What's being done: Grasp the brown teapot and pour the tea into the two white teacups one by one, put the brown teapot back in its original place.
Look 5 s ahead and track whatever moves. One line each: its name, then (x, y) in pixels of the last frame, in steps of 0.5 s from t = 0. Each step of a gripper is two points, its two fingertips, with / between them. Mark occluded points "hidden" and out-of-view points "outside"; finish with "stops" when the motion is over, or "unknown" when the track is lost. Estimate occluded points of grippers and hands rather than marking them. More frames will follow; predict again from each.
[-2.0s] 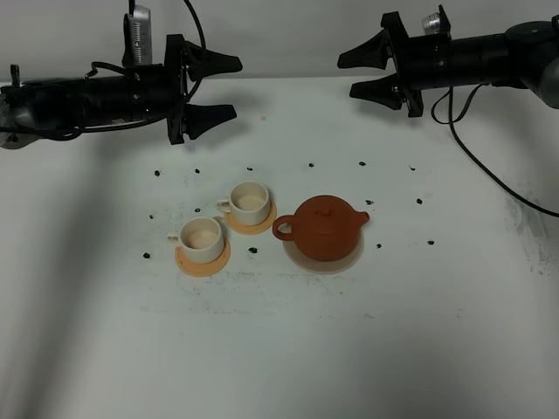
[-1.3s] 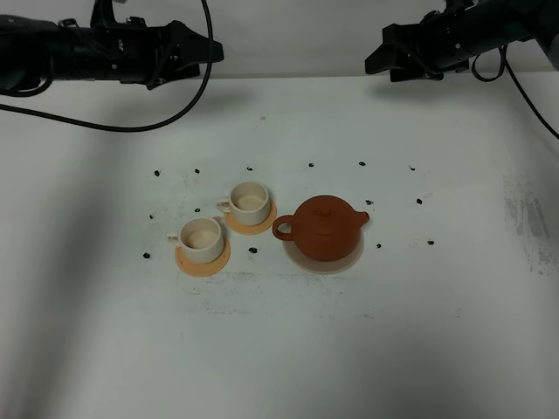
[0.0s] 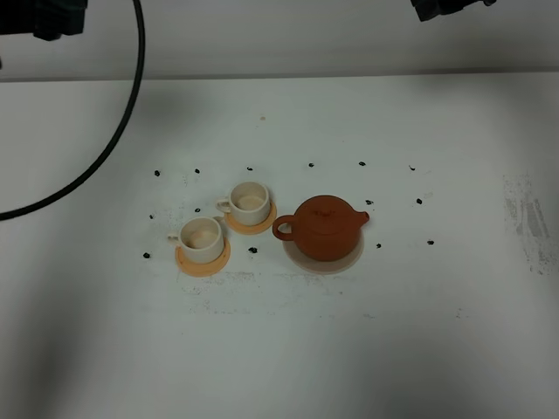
right gripper: (419, 14)/(442, 10) (400, 27)/(429, 26) (383, 70)/(418, 79) (305, 134)/(339, 138) (257, 164)/(291, 162) (256, 176)/(287, 174) (254, 188)/(284, 185) (254, 199)/(281, 195) (255, 205)/(281, 200) (258, 225)/(282, 219) (261, 237)/(283, 233)

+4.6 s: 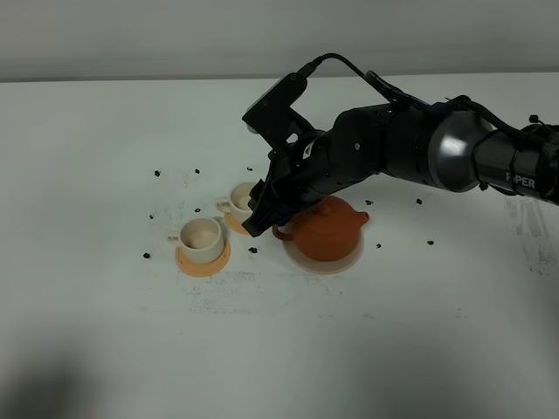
right gripper: (259, 227)/(283, 222) (262, 239)/(283, 236) (264, 250)/(283, 249) (264, 257)/(282, 257) (264, 265)/(282, 267) (267, 277)/(284, 282) (254, 261)/(273, 266) (248, 262)/(270, 263) (255, 281)/(277, 277) (262, 289)/(284, 285) (275, 288)/(295, 283)

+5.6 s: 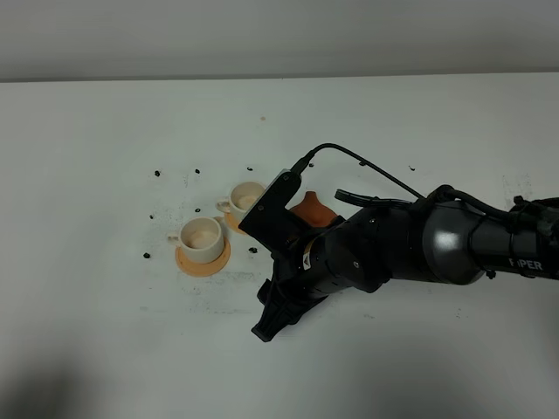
brown teapot: (311, 237) (310, 238) (310, 238) (310, 238) (310, 238) (310, 238) (311, 238) (313, 233) (312, 219) (296, 198) (296, 194)
right gripper: (290, 294)/(307, 291) (299, 297)/(317, 293) (305, 271)/(330, 266) (318, 259)/(350, 254) (321, 258)/(357, 254) (318, 261)/(353, 256) (322, 266)/(346, 261) (328, 264)/(343, 258) (330, 250)/(342, 244) (323, 231)/(333, 223) (329, 221)/(337, 211)

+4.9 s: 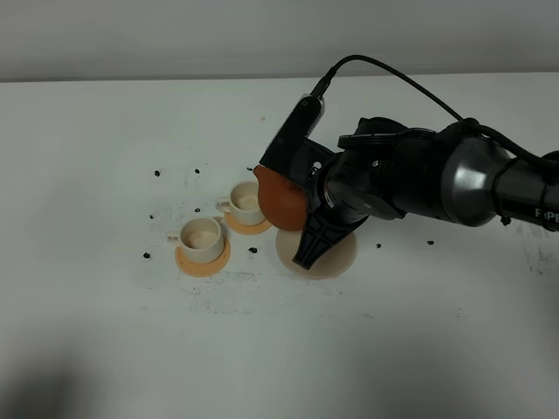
brown teapot: (295, 196) (298, 189) (300, 188) (303, 175) (303, 169) (301, 169) (298, 166) (296, 165) (293, 166) (293, 161) (293, 161)
right gripper: (327, 225)/(335, 216) (334, 210)/(340, 199) (338, 202)/(342, 190) (343, 182)/(344, 171) (343, 172)/(343, 161) (341, 169)/(339, 158) (338, 164)/(334, 154) (335, 162)/(330, 151) (332, 161)/(327, 151) (331, 156)/(325, 146) (330, 155)/(324, 145)

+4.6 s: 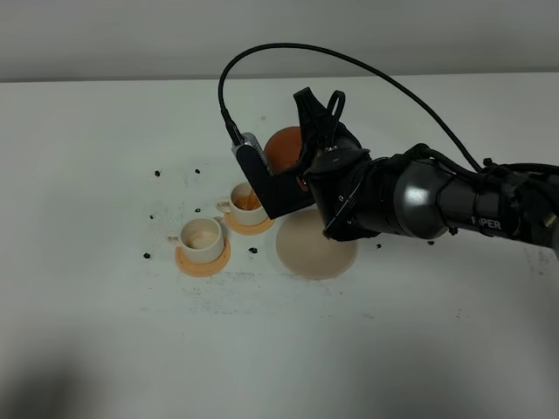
brown teapot: (293, 161) (293, 161) (292, 158) (290, 156) (288, 153) (286, 151) (285, 150) (287, 152) (288, 155) (298, 149) (307, 144)
right gripper: (330, 156)/(325, 146) (330, 154)/(323, 145) (328, 151)/(321, 141) (326, 148)/(319, 138) (323, 145)/(315, 135) (320, 141)/(312, 133) (318, 140)/(310, 131) (322, 144)/(314, 135) (325, 148)/(318, 139) (333, 159)/(334, 150) (339, 172)/(348, 163)

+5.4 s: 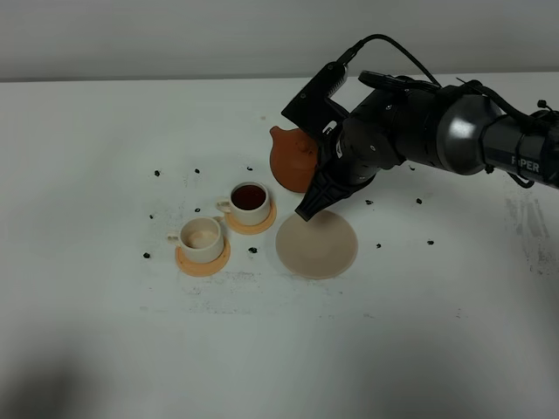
brown teapot: (304, 160) (304, 167) (294, 164) (269, 174) (249, 192) (243, 182) (240, 184) stops
right gripper: (333, 189)/(342, 180) (333, 195)/(342, 186) (326, 192)/(335, 183) (307, 198)/(313, 187) (290, 207)/(293, 195) (286, 190)/(286, 177) (282, 187)/(281, 176) (279, 188)/(275, 177) (276, 184)/(271, 173) stops

